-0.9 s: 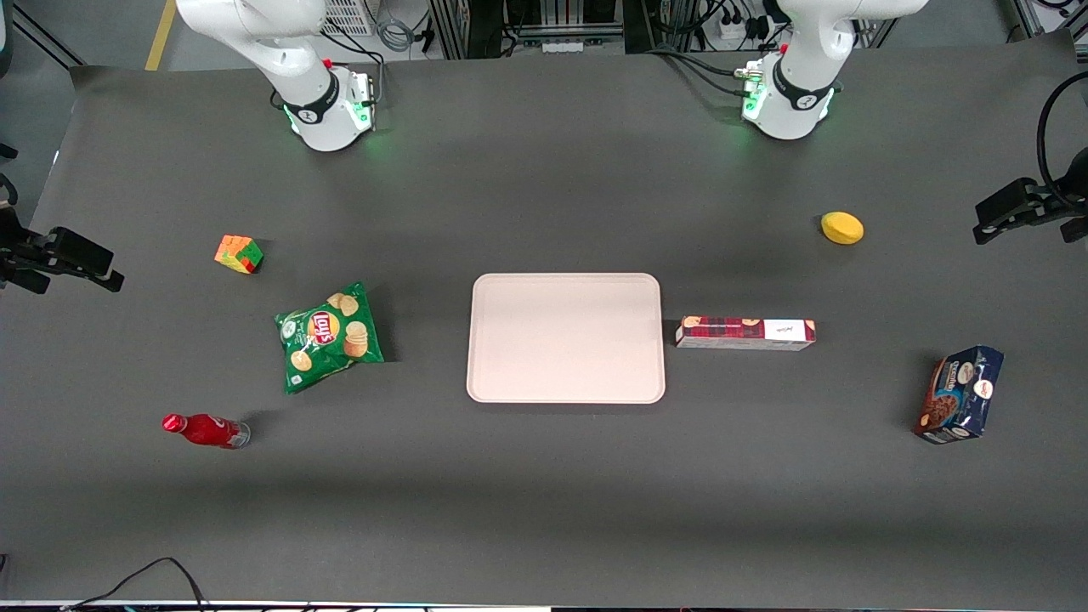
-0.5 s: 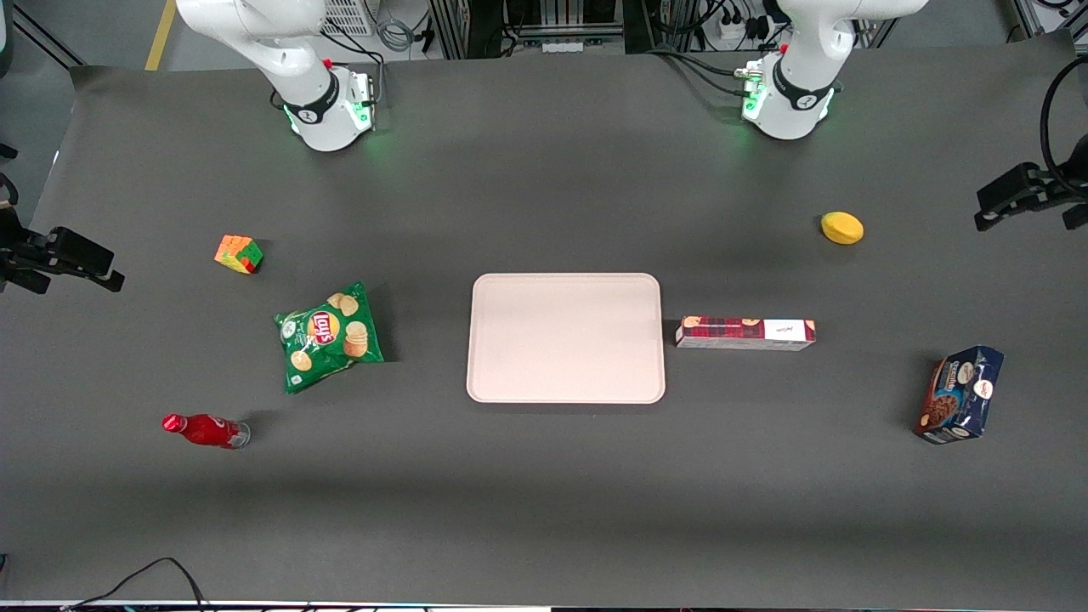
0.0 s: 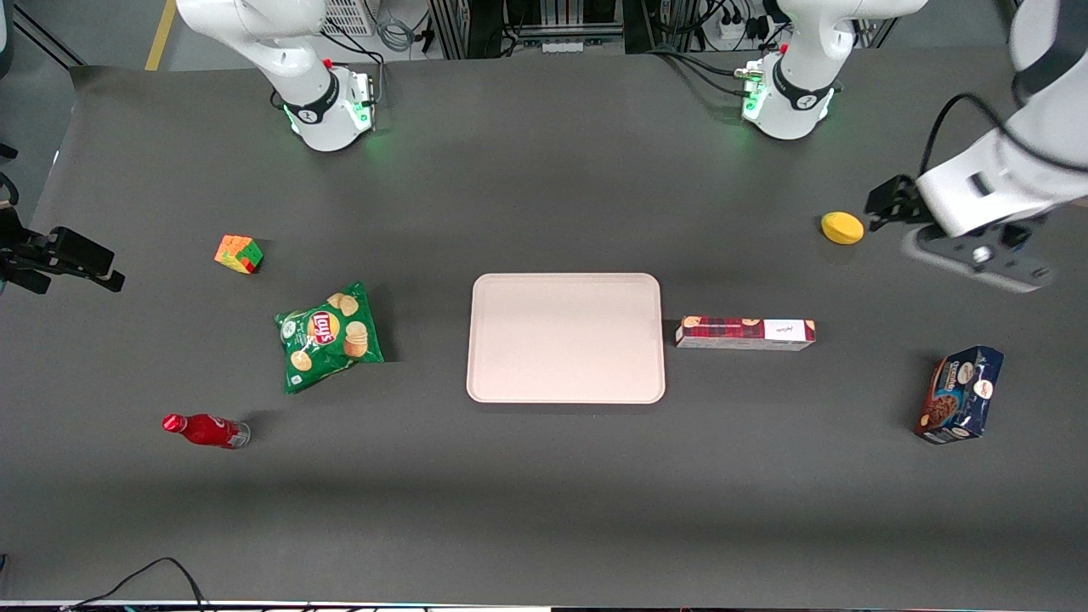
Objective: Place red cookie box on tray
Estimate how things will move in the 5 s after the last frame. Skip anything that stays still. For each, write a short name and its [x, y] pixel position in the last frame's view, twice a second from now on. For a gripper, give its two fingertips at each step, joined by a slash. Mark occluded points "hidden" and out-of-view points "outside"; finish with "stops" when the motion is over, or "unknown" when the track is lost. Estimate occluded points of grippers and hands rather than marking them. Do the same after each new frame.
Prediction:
red cookie box: [746, 333] [746, 333] [746, 333] [746, 333] [746, 333] [746, 333] [747, 334] [750, 340] [747, 335] [703, 320] [662, 324]
gripper: [876, 226]/[946, 247] [812, 293]/[850, 338] [762, 297]/[790, 339] [744, 305]/[763, 348] [739, 313]/[754, 356] [743, 311]/[756, 353] [743, 325]/[749, 344] [747, 331]/[752, 343] [756, 324]/[764, 335] [703, 304]/[716, 313] [645, 311]/[659, 315]

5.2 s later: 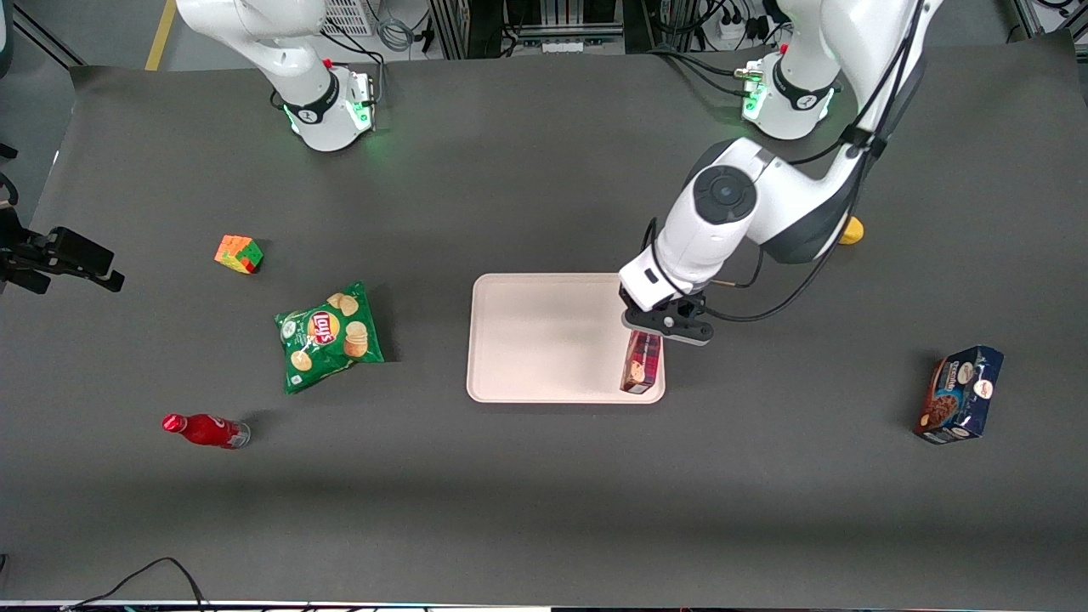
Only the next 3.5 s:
gripper: [642, 317]/[655, 320] [630, 318]/[642, 319] [635, 323]/[647, 323] [630, 326]/[643, 326] [624, 327]/[654, 328] [627, 335]/[675, 336] [677, 328]/[734, 330] [820, 298]/[891, 299]

